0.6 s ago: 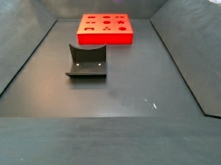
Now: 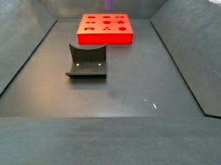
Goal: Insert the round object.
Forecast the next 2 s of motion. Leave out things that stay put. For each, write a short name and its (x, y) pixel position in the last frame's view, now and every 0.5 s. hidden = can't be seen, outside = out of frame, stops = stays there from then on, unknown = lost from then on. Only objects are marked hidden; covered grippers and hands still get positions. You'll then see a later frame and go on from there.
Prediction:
purple round peg: (109, 4) (106, 7) (106, 9) (107, 11) (108, 12)

